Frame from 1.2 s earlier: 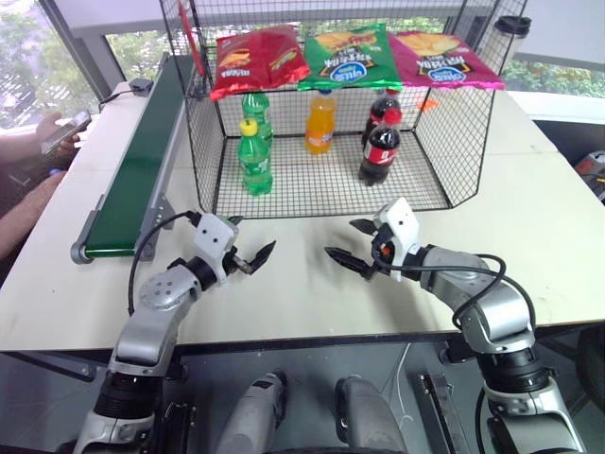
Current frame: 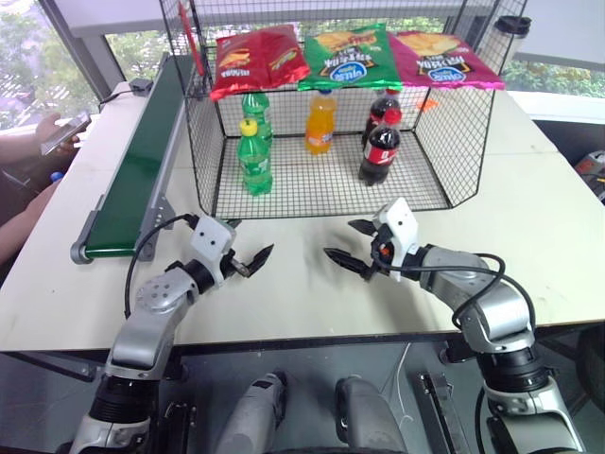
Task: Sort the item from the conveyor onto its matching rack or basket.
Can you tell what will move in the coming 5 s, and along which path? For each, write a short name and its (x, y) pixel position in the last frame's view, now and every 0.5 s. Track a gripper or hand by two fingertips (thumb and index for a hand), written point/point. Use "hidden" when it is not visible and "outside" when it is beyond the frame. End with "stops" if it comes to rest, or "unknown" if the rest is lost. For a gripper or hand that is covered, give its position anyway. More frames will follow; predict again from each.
orange soda bottle with blue cap: (75, 199) (117, 125) (158, 54) (149, 70) (139, 92) (123, 121) (104, 156) (90, 194) (136, 215) (220, 225) (291, 232)
left gripper: (242, 219)/(274, 244) (190, 208)/(230, 227) (136, 197)/(184, 209) (124, 201)/(172, 213) (93, 216)/(143, 224) (79, 222)/(131, 224) (73, 216)/(124, 217) (76, 216)/(128, 217) (132, 223)/(176, 231) (219, 232)/(250, 250) (291, 238)/(311, 264)
right gripper: (323, 249)/(348, 222) (308, 245)/(329, 214) (292, 243)/(310, 207) (285, 247)/(302, 208) (282, 258)/(294, 214) (284, 264)/(296, 219) (287, 265)/(298, 221) (289, 266)/(301, 223) (293, 261)/(307, 219) (297, 251)/(313, 211) (298, 242)/(318, 203)
hand on the left: (62, 182)/(68, 188) (111, 100)/(118, 109) (139, 40)/(142, 46) (54, 129)/(39, 113) outside outside outside outside outside outside outside

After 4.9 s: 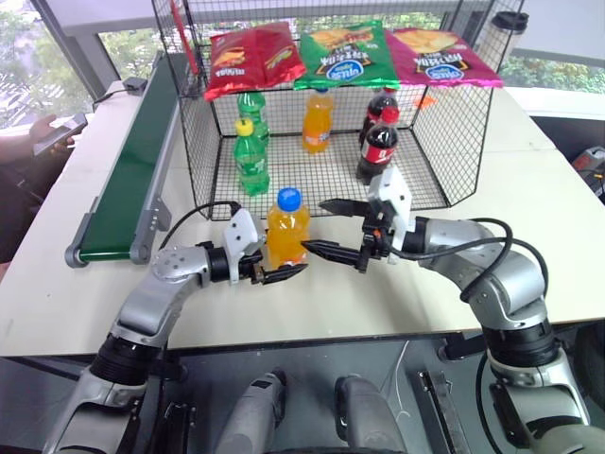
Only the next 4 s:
orange soda bottle with blue cap: (287, 233) (301, 230) (303, 229) (306, 221) (316, 188) (324, 160) stops
left gripper: (288, 238)/(308, 265) (299, 236)/(321, 263) (302, 235)/(326, 262) (296, 228)/(321, 255) (261, 204)/(293, 228) (236, 188)/(273, 210) (239, 191)/(275, 213) (241, 195)/(278, 217) (242, 198)/(279, 219)
right gripper: (301, 243)/(319, 204) (291, 237)/(314, 198) (286, 232)/(310, 197) (288, 220)/(313, 190) (299, 183)/(325, 161) (307, 149)/(336, 134) (306, 142)/(338, 127) (305, 134)/(340, 120) (313, 137)/(349, 126)

